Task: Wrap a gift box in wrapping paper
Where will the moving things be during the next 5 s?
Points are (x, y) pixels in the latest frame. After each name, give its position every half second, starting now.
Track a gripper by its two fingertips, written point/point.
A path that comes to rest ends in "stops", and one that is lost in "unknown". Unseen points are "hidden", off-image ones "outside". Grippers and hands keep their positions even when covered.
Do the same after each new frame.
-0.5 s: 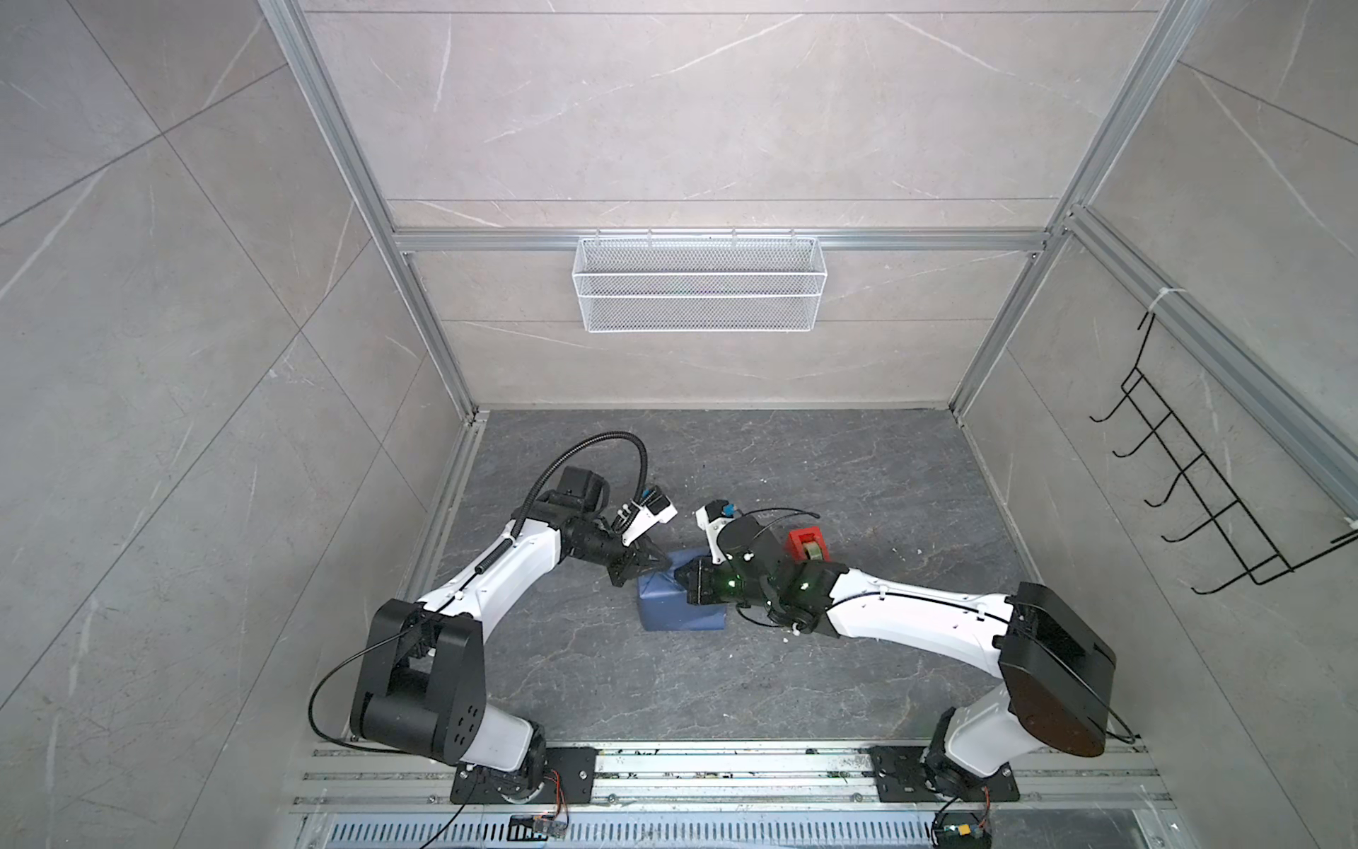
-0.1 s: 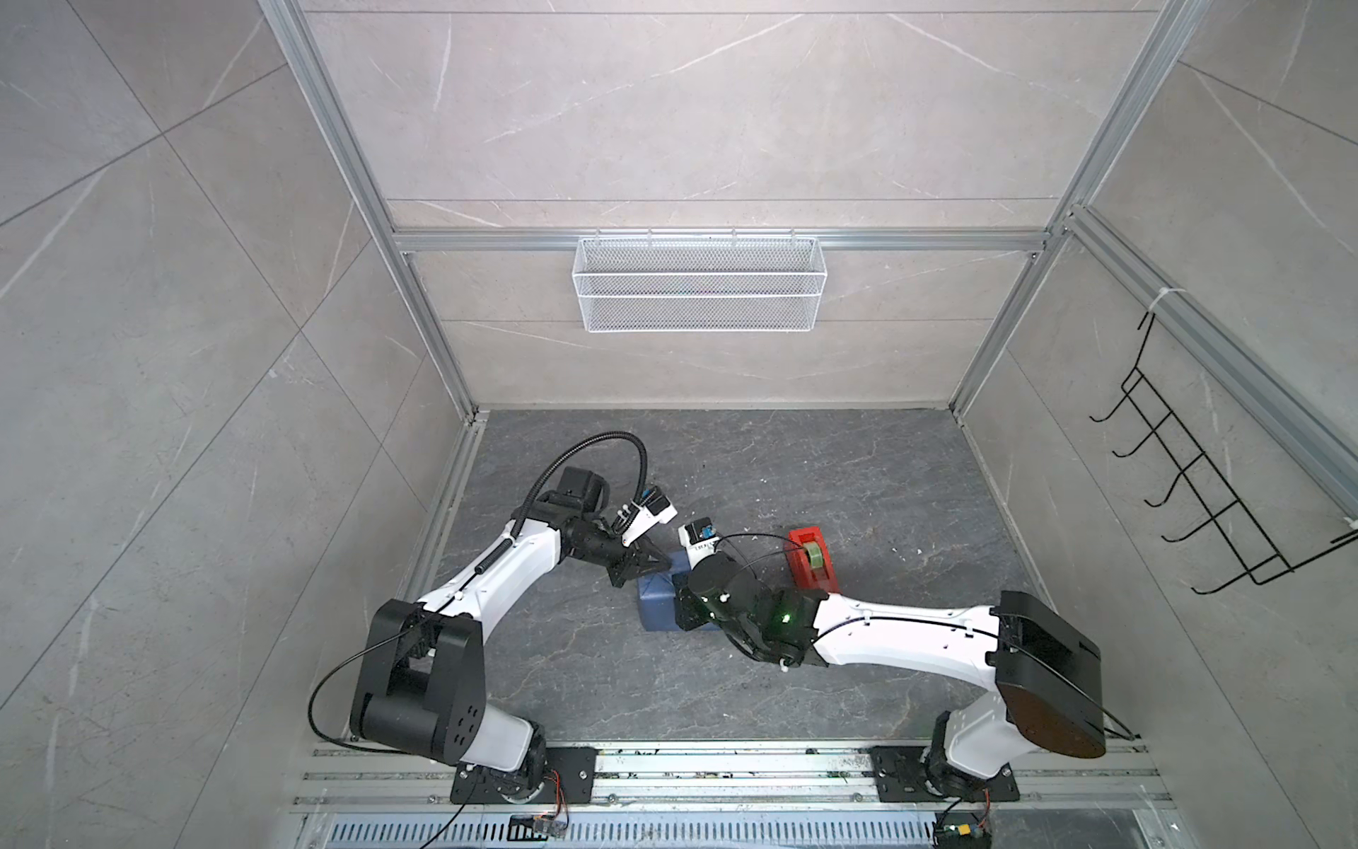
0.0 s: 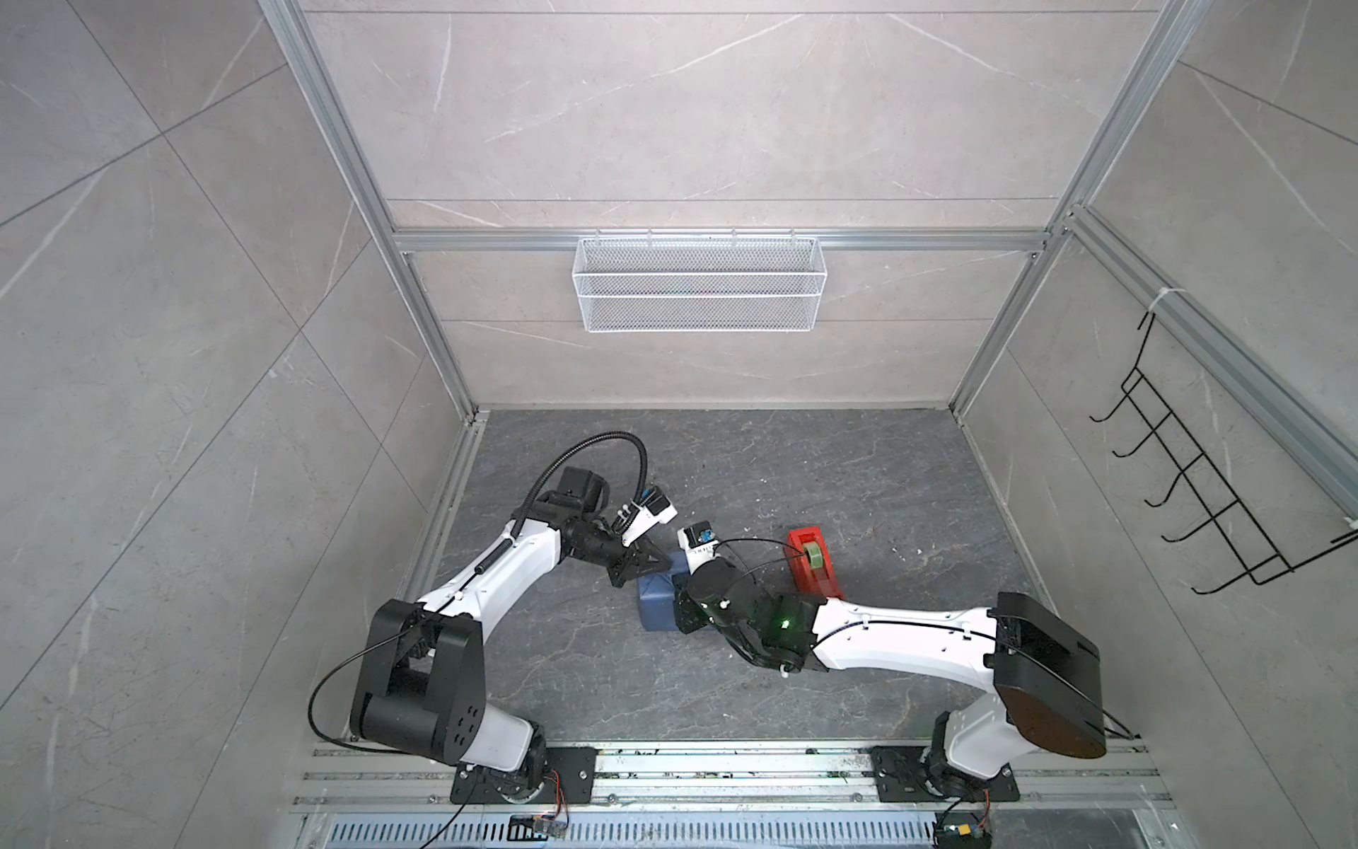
robot's right gripper: (675, 580)/(677, 579) (670, 586)/(687, 576) (680, 584)/(711, 564) (669, 580)/(686, 565) (680, 563)/(684, 559) (703, 555)/(715, 546) (675, 572)/(676, 571) (671, 564)/(672, 563) (664, 585)/(665, 584) (665, 603)/(666, 603) (682, 603)/(683, 602)

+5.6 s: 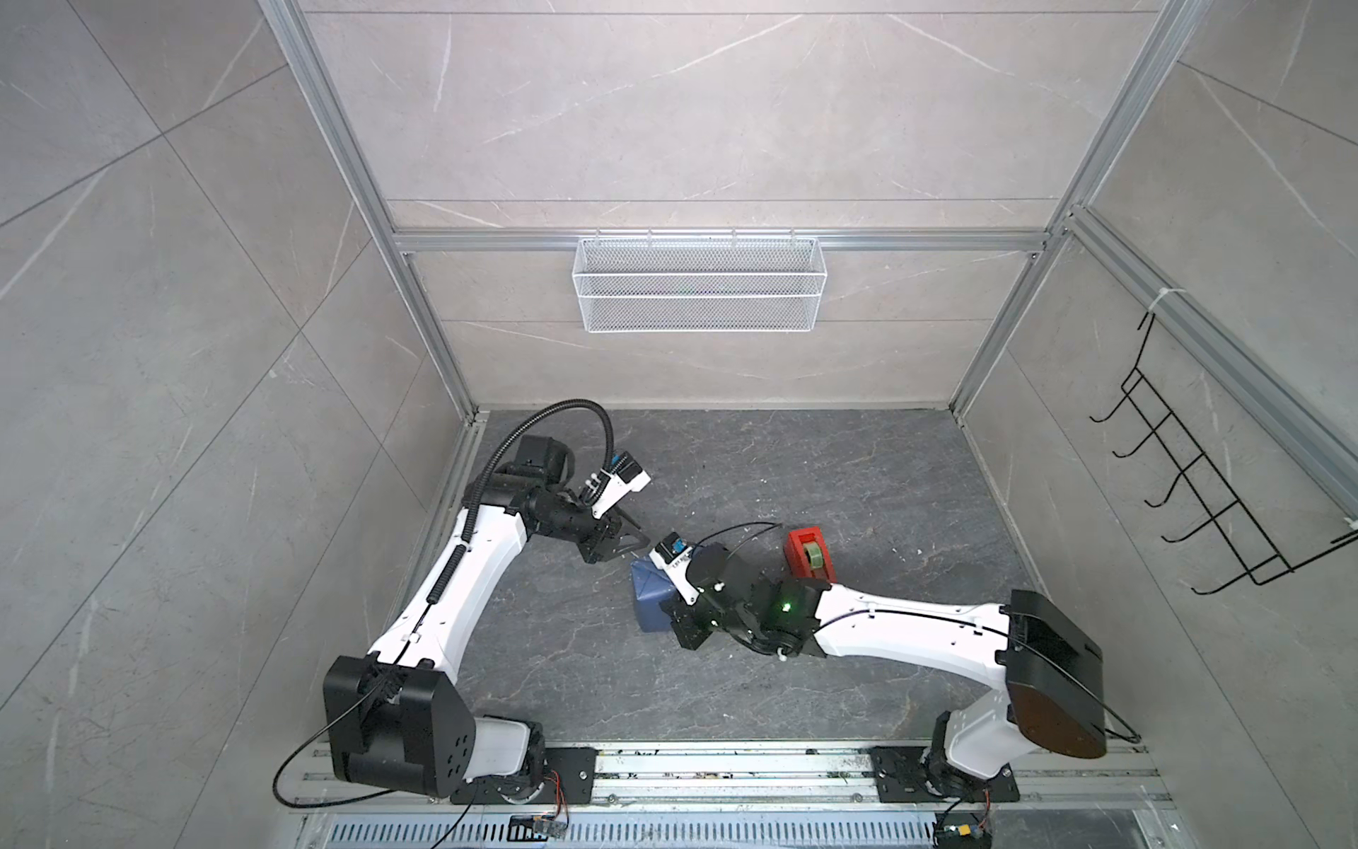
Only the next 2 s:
blue wrapped gift box: (673, 590) (671, 548) (672, 526) stops
robot's left gripper: (637, 528)/(645, 541) (578, 531)/(614, 551) (553, 549)/(598, 560) (543, 525)/(590, 532) (525, 533)/(574, 533)
robot's right gripper: (663, 605)/(664, 604) (672, 531)/(673, 530) (692, 482)/(711, 473) (823, 483)/(878, 481) (878, 516)/(933, 524)

